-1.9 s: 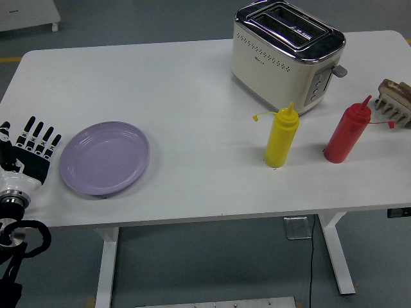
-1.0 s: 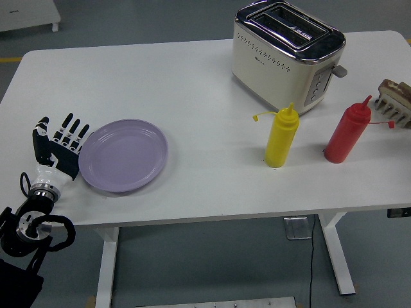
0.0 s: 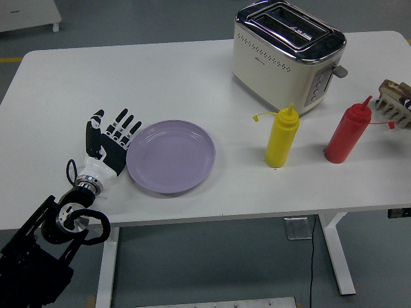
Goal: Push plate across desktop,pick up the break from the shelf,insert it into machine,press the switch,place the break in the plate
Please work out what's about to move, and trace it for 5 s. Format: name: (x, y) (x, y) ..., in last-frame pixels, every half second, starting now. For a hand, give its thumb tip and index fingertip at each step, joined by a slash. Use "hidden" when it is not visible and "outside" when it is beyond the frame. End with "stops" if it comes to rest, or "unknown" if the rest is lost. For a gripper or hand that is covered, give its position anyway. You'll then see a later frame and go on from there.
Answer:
purple plate: (171, 157) (187, 159) (195, 161) stops
slice of bread: (398, 98) (398, 98) (398, 97) (399, 91) (398, 76) (396, 43) (383, 4) (349, 1) (308, 5) (299, 9) (294, 14)
left hand: (101, 111)/(126, 110) (121, 110)/(145, 110) (126, 105)/(151, 106) (109, 96)/(135, 94) (61, 86)/(89, 81) (17, 88)/(46, 79) (0, 98)/(22, 87) (0, 99)/(18, 89) (0, 101)/(20, 90) (0, 102)/(21, 91) (0, 103)/(23, 93)
right hand: (400, 99)/(410, 74) (394, 98)/(408, 73) (394, 97)/(403, 81) (401, 94)/(408, 80) outside outside outside outside (324, 0)/(331, 0) (311, 0)/(317, 0) (303, 0)/(308, 0)

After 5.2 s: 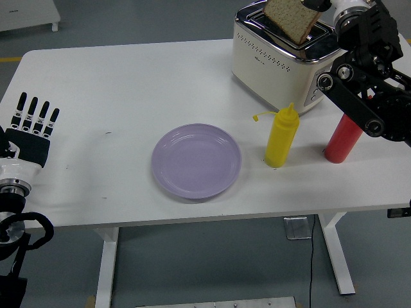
slice of bread: (293, 16) (288, 20) (284, 24) (286, 26) stops
left hand: (0, 103)/(24, 93) (0, 103)/(23, 93) (0, 102)/(22, 91) (0, 101)/(18, 91) (0, 101)/(9, 91) (0, 104)/(5, 94) stops
right hand: (302, 0)/(306, 0) (296, 4)/(304, 0) (297, 4)/(307, 0) (320, 0)/(325, 0) (358, 0)/(361, 0) (370, 20)/(366, 16) (365, 43)/(357, 41) (358, 55)/(349, 53) (352, 62)/(343, 62) (349, 67)/(339, 67) (345, 72)/(335, 71)

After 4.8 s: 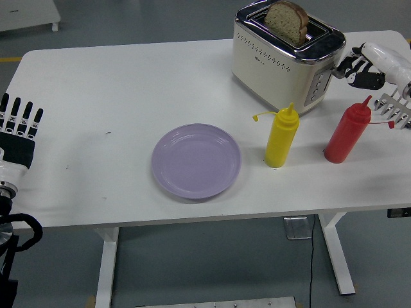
slice of bread: (286, 27) (284, 30) (283, 35) (283, 36) (283, 37) (283, 39) (284, 32) stops
grey toaster lever: (338, 73) (336, 76) (332, 82) (332, 84) (332, 85) (331, 87) (335, 79) (337, 75) stops
right hand: (347, 71)/(336, 69) (343, 73)/(334, 73) (340, 81)/(329, 79) (340, 82)/(330, 80) (339, 83)/(330, 82) (339, 86)/(329, 84) (345, 75)/(336, 73) (375, 52)/(367, 49) (378, 16)/(401, 6) (333, 7)/(357, 2) (297, 9)/(319, 0)

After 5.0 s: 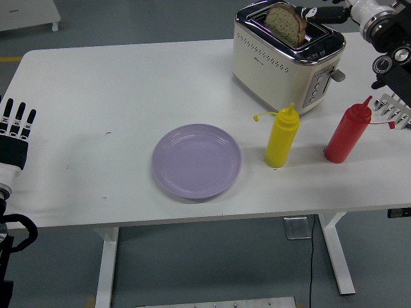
slice of bread: (285, 30) (285, 30) (285, 30) (284, 30) (283, 28) (284, 20) (299, 4) hidden (200, 38) (184, 87) (181, 123)
right hand: (297, 9)/(319, 0) (281, 24)/(302, 4) (278, 24)/(293, 2) (278, 25)/(289, 4) (281, 22)/(287, 4) (284, 11)/(290, 0) outside outside (199, 9)/(195, 0) (181, 66)/(176, 43) (177, 103)/(172, 82)

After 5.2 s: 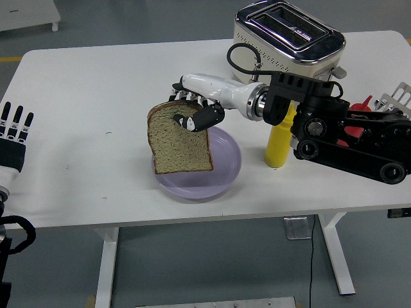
slice of bread: (180, 137) (190, 145) (197, 153) (196, 155) (194, 156) (195, 160) stops
right hand: (175, 117)/(170, 98) (186, 126)/(182, 108) (192, 133)/(188, 117) (191, 136)/(185, 112) (200, 89)/(193, 70) (218, 11)/(213, 8) (380, 80)/(399, 8) outside outside outside outside

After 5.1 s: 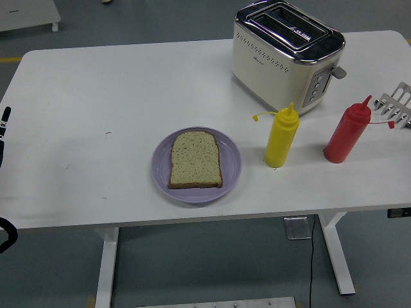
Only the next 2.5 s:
left hand: (0, 108)/(0, 98) (0, 105)/(0, 95) (0, 101)/(0, 91) (0, 98)/(0, 88) (0, 102)/(0, 91) (0, 103)/(0, 92)

